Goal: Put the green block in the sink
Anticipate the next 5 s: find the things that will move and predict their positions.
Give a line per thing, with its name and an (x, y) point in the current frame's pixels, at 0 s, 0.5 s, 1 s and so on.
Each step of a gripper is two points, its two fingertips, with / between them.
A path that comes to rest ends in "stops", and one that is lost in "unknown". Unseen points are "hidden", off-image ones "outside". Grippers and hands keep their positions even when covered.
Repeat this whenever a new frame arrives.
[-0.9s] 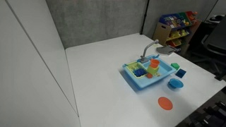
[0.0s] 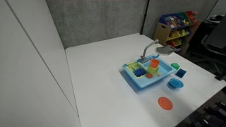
gripper: outside/(223, 53) (218, 39)/(206, 43) (211, 40)/(198, 42) (207, 45)/(193, 46) (206, 50)/(192, 51) (204, 51)/(191, 52) (194, 56)/(182, 56) (189, 58)/(178, 58) (185, 61)/(175, 61) (182, 64)/(173, 64) (180, 65)/(171, 66)

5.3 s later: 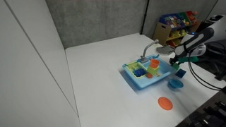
green block: (175, 66) (175, 61) (174, 56) (171, 58) (170, 61) (169, 63) (165, 64) (162, 67) (162, 69) stops
gripper: (178, 66)/(171, 66) (178, 61)/(172, 61) (177, 54)/(171, 54) (175, 55)/(169, 56) (173, 61)/(167, 61) (172, 62)/(166, 63) (167, 62)/(161, 63) (166, 64)/(161, 65) (169, 59)/(160, 60) (176, 52)/(167, 53) (185, 42)/(175, 43)

